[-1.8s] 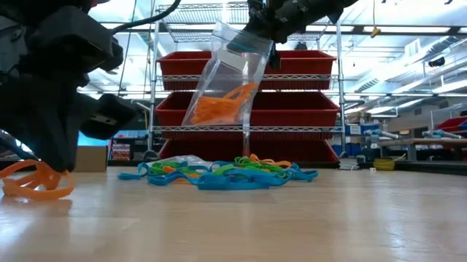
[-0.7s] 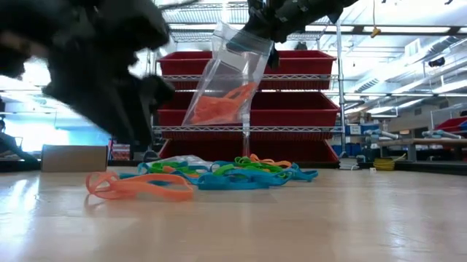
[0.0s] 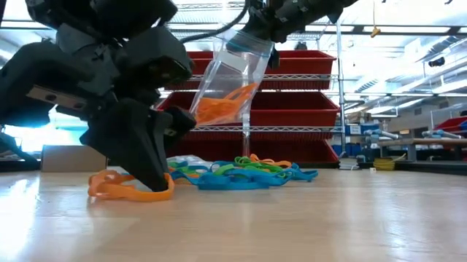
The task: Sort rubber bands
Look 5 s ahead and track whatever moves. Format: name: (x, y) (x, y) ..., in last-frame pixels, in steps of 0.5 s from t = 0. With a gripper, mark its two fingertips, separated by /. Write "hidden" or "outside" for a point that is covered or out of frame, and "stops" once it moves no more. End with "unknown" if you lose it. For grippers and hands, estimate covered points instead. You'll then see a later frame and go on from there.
clear zip bag: (228, 79) (229, 79) (228, 78) (222, 70) (219, 65) (221, 70) (219, 66) (218, 60) stops
orange rubber band: (133, 189) hidden hidden (229, 5) (242, 20) (236, 39) (231, 44) hidden (193, 1) (217, 6) (229, 30)
robot's left gripper: (160, 186)/(159, 186) outside outside outside (262, 7)/(262, 8) (244, 36)/(244, 37) (236, 32)/(233, 40) outside outside outside outside
robot's right gripper: (228, 48)/(228, 48) (228, 48)/(228, 48) (227, 50)/(227, 50) (223, 43)/(223, 43) (219, 34)/(219, 34) (219, 32)/(219, 32) stops

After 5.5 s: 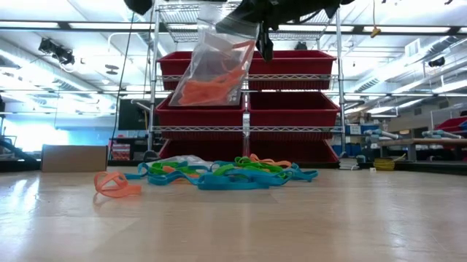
clear zip bag: (215, 58) (216, 65) (218, 67) (214, 67) (207, 74) (191, 86) (191, 85) (198, 76) (206, 67) (192, 80) (193, 76)
orange rubber band: (237, 58) (236, 60) (234, 64) (228, 69) (221, 98) (201, 114) (206, 114) (215, 105) (223, 96) (205, 116) (209, 108)
robot's left gripper: outside/(228, 1) (227, 29)/(219, 34) (231, 37)/(226, 43) (213, 44)/(213, 44) (207, 24)/(207, 24) (192, 34)/(192, 34) (191, 33)/(191, 33) (198, 24)/(198, 24) (206, 8)/(206, 8) (191, 22)/(191, 22) (199, 19)/(199, 19)
robot's right gripper: (217, 28)/(217, 28) (216, 28)/(216, 28) (216, 26)/(216, 26) (215, 23)/(216, 26) (222, 37)/(225, 49) (226, 28)/(226, 38) outside (245, 4)/(237, 9) (254, 33)/(245, 36) (241, 44)/(240, 44) (241, 41)/(239, 41)

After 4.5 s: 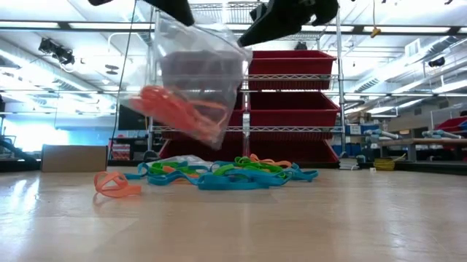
clear zip bag: (192, 80) (193, 76) (189, 82) (192, 80) (194, 80) (196, 82) (203, 88) (232, 86) (270, 98) (269, 93) (257, 87)
orange rubber band: (205, 116) (209, 108) (207, 117) (212, 116) (214, 115) (212, 116) (223, 120) (252, 110) (299, 111) (298, 109) (282, 114)
robot's left gripper: (191, 22)/(191, 22) (199, 19)/(199, 19) (195, 28)/(195, 28) (196, 26)/(196, 26) (196, 26)/(196, 26) (199, 25)/(199, 25) (202, 27)/(194, 29) (212, 9)/(198, 9) (170, 31)/(148, 23) (131, 117)/(101, 117) (113, 183)/(78, 189)
robot's right gripper: (241, 44)/(240, 44) (241, 41)/(239, 41) (237, 27)/(230, 30) (239, 34)/(232, 39) (231, 47)/(225, 53) (241, 62)/(240, 63) (244, 71)/(244, 71) (258, 59)/(258, 59) (279, 59)/(279, 59) stops

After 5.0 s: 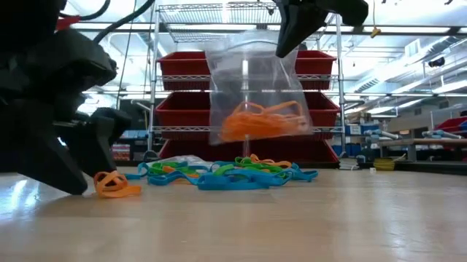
orange rubber band: (117, 184) (137, 186) (191, 23) (238, 7) (237, 49) (249, 118) (250, 119) (248, 119) stops
orange rubber band: (181, 175) (181, 175) (181, 175) (181, 175) (181, 175) (181, 175) (181, 175) (181, 175) (185, 173) (194, 162) (198, 154)
robot's left gripper: (113, 183)/(78, 189) (117, 180)/(116, 180) (187, 24)/(187, 24) (227, 4)/(227, 4) (237, 38)/(237, 40) (235, 22)/(237, 27) (175, 88)/(160, 86) (170, 158)/(159, 163) (174, 165)/(173, 165) (188, 137)/(188, 137) (203, 34)/(203, 34)

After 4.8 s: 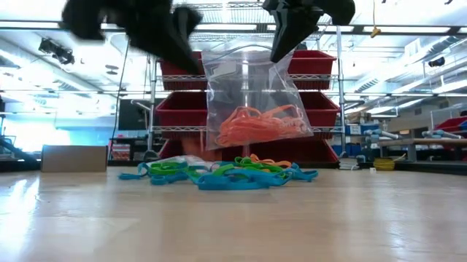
clear zip bag: (255, 91) (255, 91) (255, 91) (254, 90) (252, 90) (251, 89) (249, 88) (250, 89) (247, 88) (244, 87) (243, 87)
orange rubber band: (279, 116) (280, 116) (281, 116) (278, 116) (276, 116) (275, 116) (273, 115) (275, 114) (274, 113) (270, 112) (269, 111)
orange rubber band: (244, 119) (245, 118) (246, 118) (244, 117) (242, 117) (241, 116) (239, 115) (242, 116) (239, 114) (235, 112) (234, 111)
orange rubber band: (200, 150) (196, 161) (194, 169) (198, 165) (203, 161) (203, 104) (210, 140) (169, 176) (154, 180) stops
robot's left gripper: (200, 73)/(200, 73) (205, 7)/(204, 7) (186, 114)/(171, 117) (191, 146)/(178, 148) (197, 154)/(194, 155) (198, 104)/(198, 104) outside outside (170, 116)/(148, 111) (150, 166)/(126, 168) (149, 195)/(144, 196)
robot's right gripper: (273, 62)/(273, 62) (273, 61)/(273, 61) (273, 61)/(273, 61) (271, 60)/(271, 60) (271, 60)/(271, 60) (271, 60)/(271, 60) (270, 59)/(270, 59) (267, 58)/(267, 58) (267, 58)/(267, 58) (262, 55)/(262, 55) (262, 55)/(262, 55)

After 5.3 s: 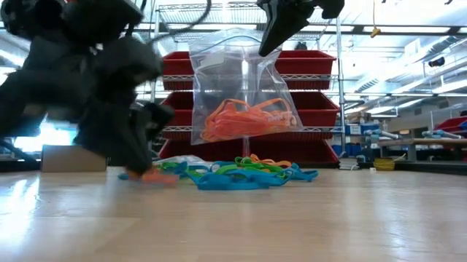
clear zip bag: (243, 87) (243, 87) (242, 87) (238, 83) (241, 86) (258, 92) (274, 98) (280, 96) (279, 89) (276, 93) (268, 99)
orange rubber band: (269, 111) (269, 111) (269, 110) (266, 109) (269, 107) (286, 110) (302, 114) (306, 109) (302, 100) (296, 109) (284, 123)
orange rubber band: (234, 111) (234, 111) (233, 111) (230, 108) (233, 109) (252, 115) (271, 121) (276, 118) (272, 108) (268, 114) (256, 123)
orange rubber band: (152, 176) (168, 47) (190, 20) (223, 8) (231, 42) (256, 74) (280, 106) (288, 114) (285, 106) (280, 114) (266, 126)
orange rubber band: (264, 161) (264, 161) (264, 161) (264, 161) (264, 161) (264, 161) (264, 161) (264, 161) (264, 162) (253, 140) (233, 100)
orange rubber band: (276, 164) (276, 164) (276, 164) (276, 164) (276, 164) (276, 164) (276, 164) (276, 164) (276, 164) (269, 131) (256, 76)
blue rubber band: (168, 172) (158, 180) (152, 186) stops
blue rubber band: (232, 166) (232, 166) (232, 166) (232, 166) (232, 166) (232, 166) (232, 166) (232, 166) (232, 166) (228, 139) (221, 95)
robot's left gripper: (150, 173)/(149, 173) (175, 50)/(175, 50) (201, 23)/(201, 23) (230, 4)/(230, 4) (234, 35)/(234, 35) (234, 20)/(231, 18) (214, 43)/(210, 44) (222, 98)/(214, 95) (256, 153)/(254, 154) (254, 176)/(253, 176) (238, 91)/(237, 91)
robot's right gripper: (262, 55)/(262, 55) (261, 55)/(261, 55) (260, 54)/(260, 54) (258, 53)/(258, 53) (257, 53)/(257, 53) (260, 55)/(260, 55) (284, 68)/(284, 68) (287, 57)/(287, 57) (282, 58)/(282, 58) (284, 57)/(284, 57) (285, 70)/(285, 70)

